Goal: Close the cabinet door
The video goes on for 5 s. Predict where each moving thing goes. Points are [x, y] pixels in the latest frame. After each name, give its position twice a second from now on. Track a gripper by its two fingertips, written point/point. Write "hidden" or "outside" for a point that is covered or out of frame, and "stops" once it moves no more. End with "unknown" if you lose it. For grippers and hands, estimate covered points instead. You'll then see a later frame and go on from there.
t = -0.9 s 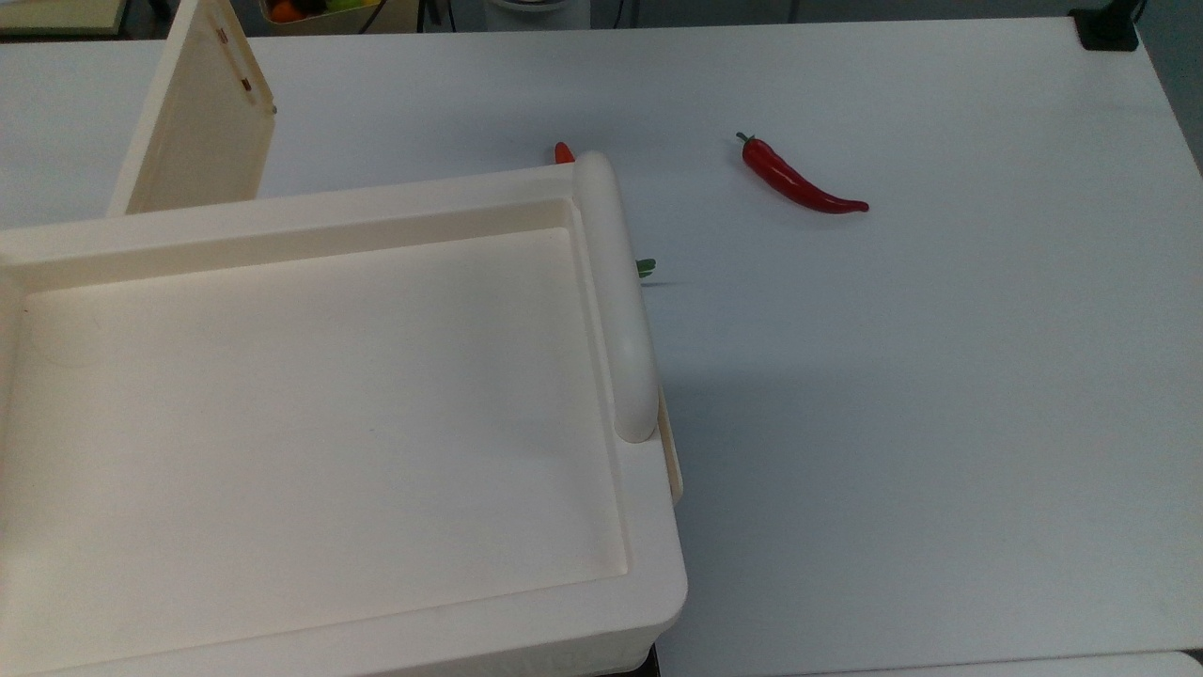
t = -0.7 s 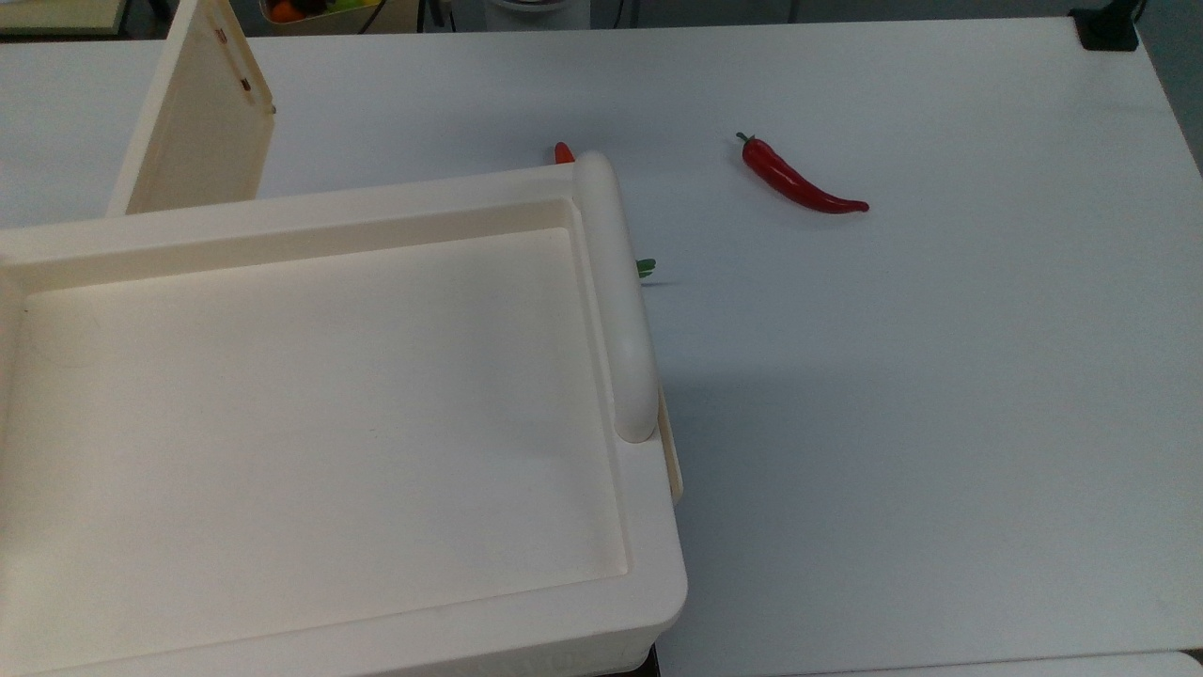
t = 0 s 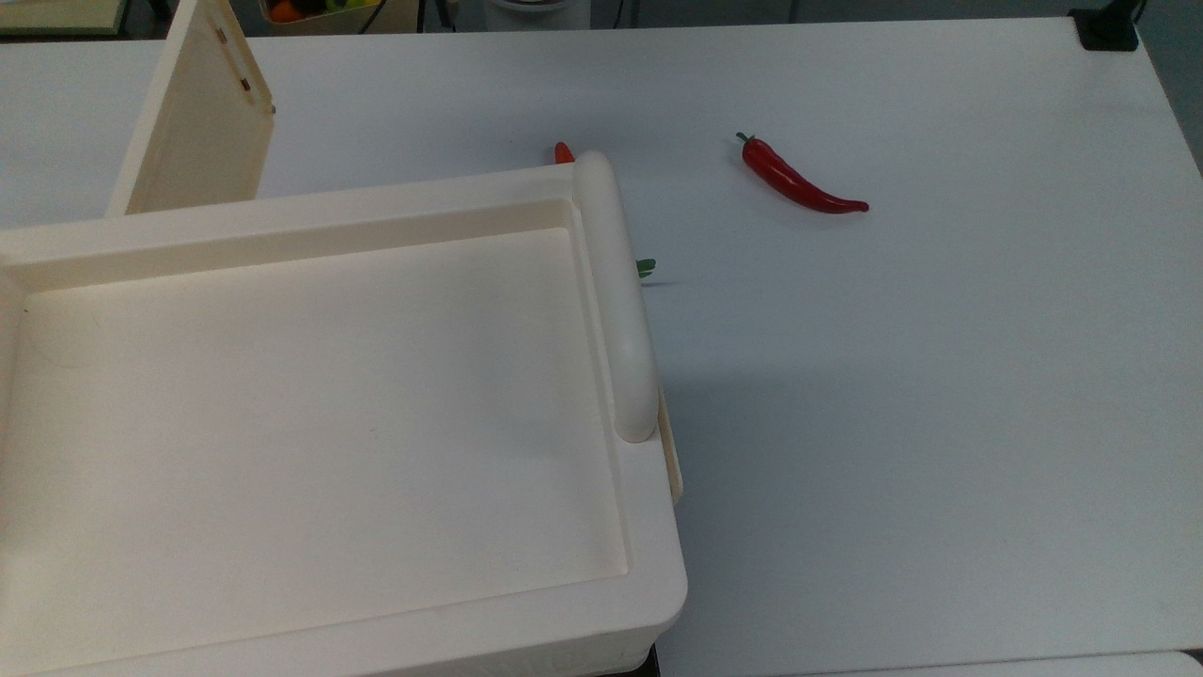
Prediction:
cream cabinet door: [194, 158] [194, 158] [194, 158] [194, 158] [194, 158] [240, 171] [310, 208] hidden hidden hidden hidden
black two-finger gripper: [359, 0]/[447, 26] [313, 0]/[398, 25] outside outside [107, 38]/[169, 79] [214, 100]/[284, 90] [337, 173]/[426, 153] [410, 243]/[507, 228] [431, 273]/[530, 260] [436, 276]/[535, 263] [431, 232]/[530, 229]

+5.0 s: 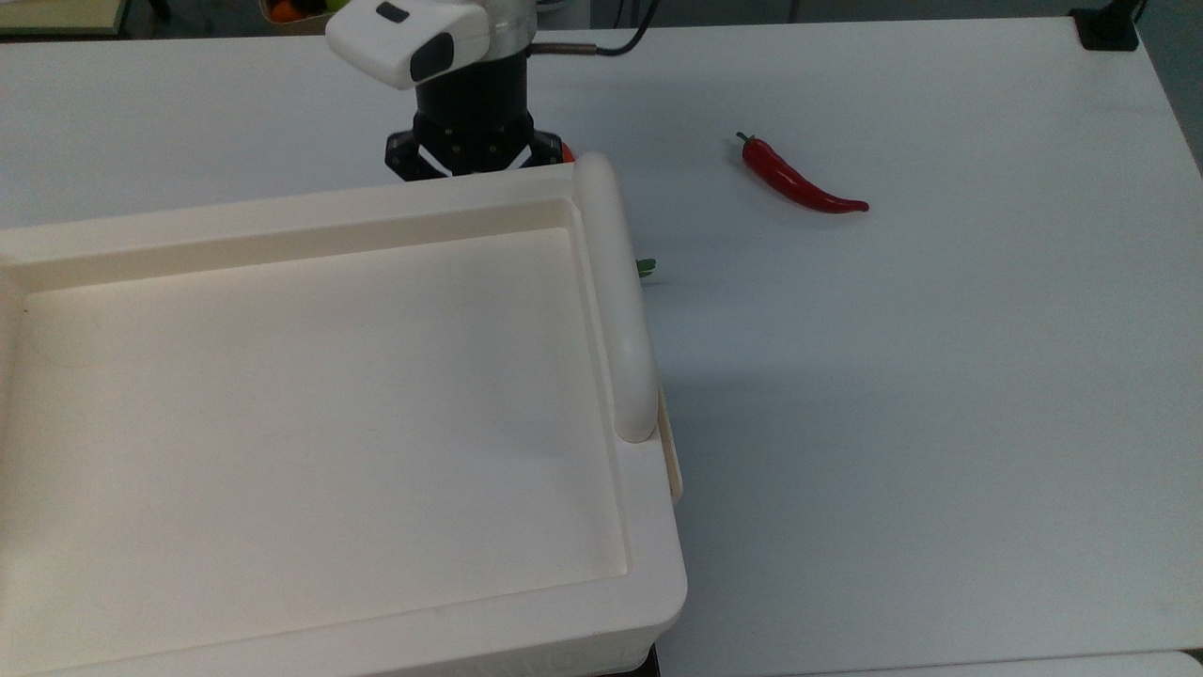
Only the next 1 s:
black two-finger gripper: [430, 229]/[530, 228] [426, 107]/[515, 120] outside

